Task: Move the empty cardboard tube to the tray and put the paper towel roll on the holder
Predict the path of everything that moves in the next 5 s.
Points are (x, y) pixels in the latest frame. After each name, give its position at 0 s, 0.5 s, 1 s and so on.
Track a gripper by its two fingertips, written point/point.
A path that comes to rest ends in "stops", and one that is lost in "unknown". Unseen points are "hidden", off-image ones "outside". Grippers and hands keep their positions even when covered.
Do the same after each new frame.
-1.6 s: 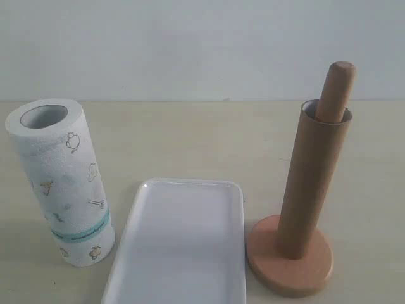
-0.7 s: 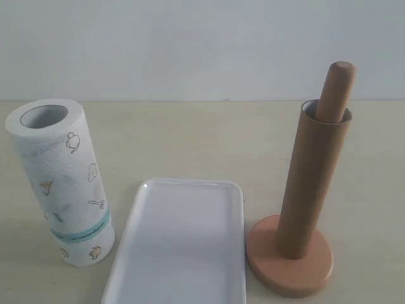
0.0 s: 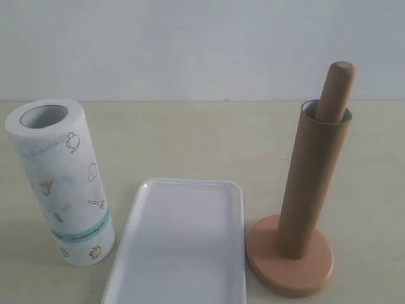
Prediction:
brown cardboard tube: (311, 181) (311, 181) (311, 181) (311, 181) (311, 181) (311, 181) (311, 181) (315, 179) (313, 177) (305, 177) (303, 173)
robot's right gripper: outside outside outside (363, 210)/(364, 210) (332, 229)/(374, 199) (324, 227)/(388, 187) (298, 205)/(362, 169) (284, 175)/(319, 160) (297, 166)/(333, 157) (282, 169)/(317, 155) (280, 167)/(315, 151)

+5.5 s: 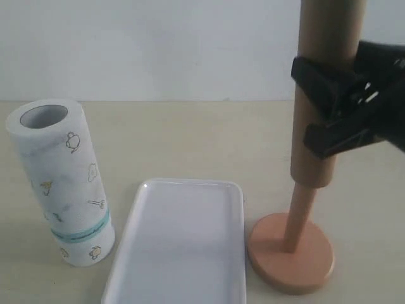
brown cardboard tube: (324, 82) hidden hidden (339, 13) (225, 54) (179, 119) (186, 174) (172, 214) (187, 236) (190, 238) (186, 244)
robot's right gripper: (296, 61)/(341, 41) outside outside outside outside (131, 59)/(180, 62) (162, 143)/(202, 155) (146, 175)/(183, 186) (169, 202)/(204, 209) (174, 205)/(208, 211) (177, 207)/(208, 213)

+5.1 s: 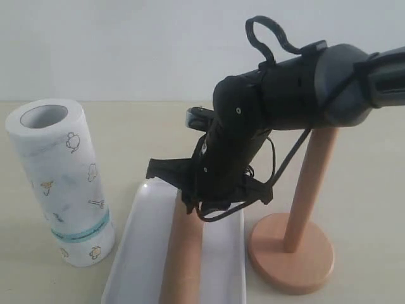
robot's right gripper: (187, 209)/(202, 212) (180, 68)/(180, 68) outside outside outside outside outside outside outside outside outside

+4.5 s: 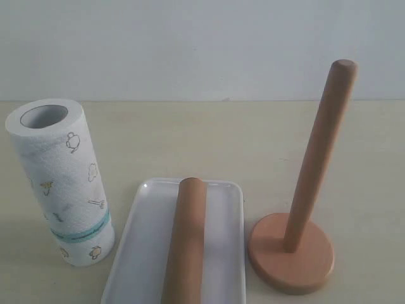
robot's left gripper: outside outside outside outside outside outside outside outside outside/(13, 180) outside/(29, 176) outside/(35, 190)

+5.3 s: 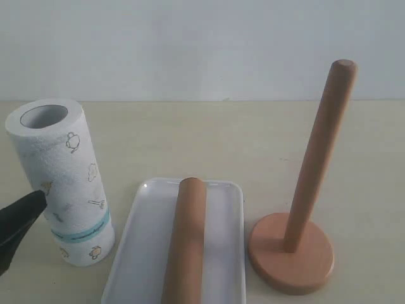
white printed paper towel roll: (64, 182) (64, 182) (62, 181) (57, 173) (42, 137) (27, 101) (43, 67) (176, 37) (279, 20) (337, 22) (340, 53)
robot's left gripper: outside/(40, 199) (3, 170)/(61, 193) (46, 148)/(96, 172) (64, 152)/(99, 168) (63, 151)/(99, 167) (31, 109)/(73, 126) outside outside outside outside outside

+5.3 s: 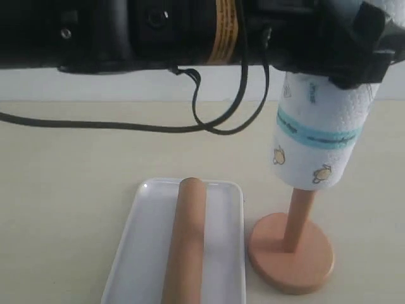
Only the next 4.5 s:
white printed paper towel roll: (334, 79) (336, 101) (316, 149) (315, 189) stops
robot's left gripper: (347, 14)/outside (349, 57)/outside (315, 121)/(364, 155) (318, 157)/(359, 196) (309, 157)/(364, 207) (310, 125)/(366, 189) (258, 122)/(313, 198) (252, 147)/(255, 154) (252, 147)/(255, 154) (242, 138)/(244, 144)

